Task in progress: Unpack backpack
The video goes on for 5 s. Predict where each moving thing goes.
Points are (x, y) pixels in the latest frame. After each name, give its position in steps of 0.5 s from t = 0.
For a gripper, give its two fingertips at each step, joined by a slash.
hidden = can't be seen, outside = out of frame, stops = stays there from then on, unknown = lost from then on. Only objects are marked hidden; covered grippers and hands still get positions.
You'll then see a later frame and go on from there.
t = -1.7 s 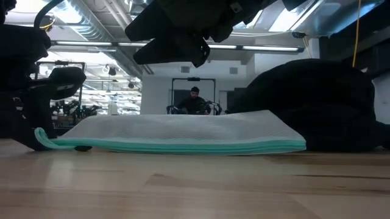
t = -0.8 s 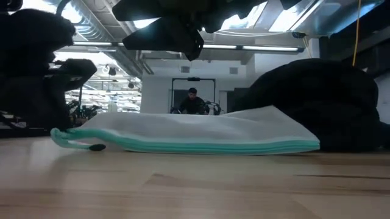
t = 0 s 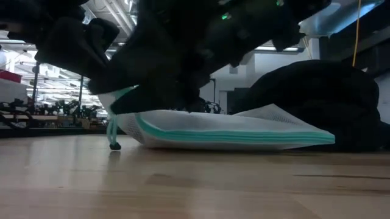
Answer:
robot's left gripper: (117, 83)/(117, 83) (122, 78)/(122, 78) (122, 77)/(122, 77) (123, 78)/(123, 78) (123, 76)/(123, 76) (121, 80)/(121, 80) (119, 83)/(119, 83) stops
robot's right gripper: (90, 76)/(111, 98) (104, 94)/(125, 105) (117, 108)/(137, 115) (115, 98)/(135, 106) (121, 102)/(127, 104) (116, 100)/(116, 100) (128, 102)/(128, 102) (146, 96)/(146, 96) (169, 95)/(169, 95) (190, 105)/(190, 105) (182, 102)/(183, 102)

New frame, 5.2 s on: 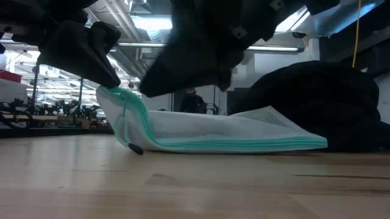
robot's right gripper: (141, 80)/(145, 83) (107, 109)/(132, 122) (113, 115)/(131, 122) (117, 137)/(130, 138) (132, 156)/(132, 156) (163, 150)/(163, 150) (178, 144)/(178, 144) (210, 131)/(210, 131) (222, 89)/(222, 89) (245, 106)/(245, 106) (249, 101)/(249, 101)

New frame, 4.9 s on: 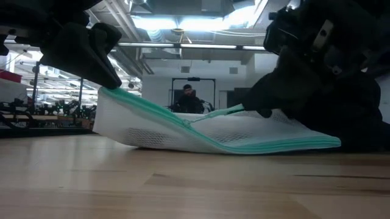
robot's right gripper: (245, 98)/(245, 98) (269, 110)/(269, 110) (306, 69)/(306, 69) (331, 76)/(331, 76) (355, 77)/(355, 77) (359, 86)/(359, 86) (383, 113)/(383, 113) (365, 68)/(363, 73) outside/(319, 37) (260, 113)/(250, 124) (213, 116)/(219, 115)

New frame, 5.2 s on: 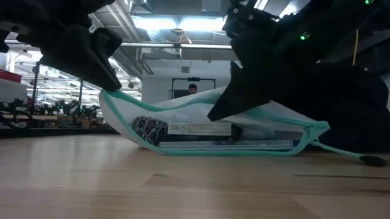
white mesh pouch with teal zipper: (211, 123) (202, 123) (196, 119) (196, 120) (195, 121) (194, 122) (191, 122) (188, 123) (185, 121) (182, 120) (181, 123)
flat rectangular tin case: (226, 145) (219, 145) (208, 146) (206, 146) (204, 145) (201, 144) (197, 143) (193, 143) (188, 142) (182, 141) (176, 141)
robot's left gripper: (118, 89)/(118, 89) (124, 83)/(121, 83) (127, 83)/(124, 84) (128, 83)/(125, 83) (128, 83)/(125, 83) (128, 83)/(126, 83) (128, 83)/(126, 83) (128, 83)/(126, 83) (128, 83)/(126, 83) (129, 83)/(126, 83) (131, 93)/(129, 94)
robot's right gripper: (211, 110)/(218, 108) (207, 119)/(213, 116) (195, 113)/(195, 106) (202, 128)/(199, 116) (210, 133)/(206, 119) (209, 121)/(206, 106) (204, 124)/(201, 110) (203, 121)/(202, 116) (188, 119)/(188, 116) (166, 110)/(169, 102) (173, 126)/(176, 119)

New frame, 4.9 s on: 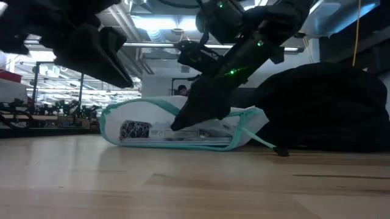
white mesh pouch with teal zipper: (181, 123) (180, 123) (176, 122) (174, 122) (177, 124) (180, 126) (183, 128) (188, 131) stops
flat rectangular tin case: (177, 141) (173, 141) (163, 141) (157, 141) (152, 139) (156, 140) (159, 140) (162, 140) (158, 141) (140, 144) (121, 148)
robot's left gripper: (131, 85)/(128, 86) (129, 118)/(128, 119) (141, 118)/(141, 119) (143, 118)/(145, 124) (138, 120)/(145, 128) (138, 122)/(146, 128) (145, 124)/(153, 126) (143, 130)/(147, 132) (134, 134)/(135, 142) (114, 148)/(111, 154) (76, 160)/(49, 159)
robot's right gripper: (173, 123)/(177, 116) (165, 119)/(169, 114) (157, 106)/(160, 103) (163, 113)/(165, 111) (172, 121)/(174, 117) (178, 126)/(178, 124) (186, 124)/(187, 119) (214, 139)/(214, 133) (207, 135)/(207, 130) (207, 134)/(207, 130) (197, 111)/(198, 108)

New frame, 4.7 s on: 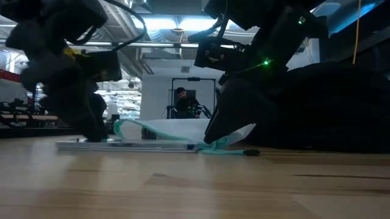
flat rectangular tin case: (128, 146) (116, 149) (105, 152) (108, 153) (110, 154) (112, 154) (115, 156) (117, 157) (115, 155) (119, 155) (126, 155)
robot's left gripper: (96, 158)/(84, 160) (90, 135)/(60, 129) (82, 114)/(24, 111) (74, 132)/(73, 132) (75, 151)/(75, 151) (66, 154)/(66, 154) (109, 138)/(109, 138) (124, 112)/(124, 112) (36, 145)/(36, 145) (83, 147)/(83, 147) (127, 131)/(127, 131)
robot's right gripper: (207, 134)/(208, 129) (166, 82)/(169, 85) (149, 99)/(150, 100) (157, 130)/(157, 130) (164, 142)/(164, 142) (162, 142)/(162, 142) (157, 140)/(157, 140) (151, 135)/(151, 135) stops

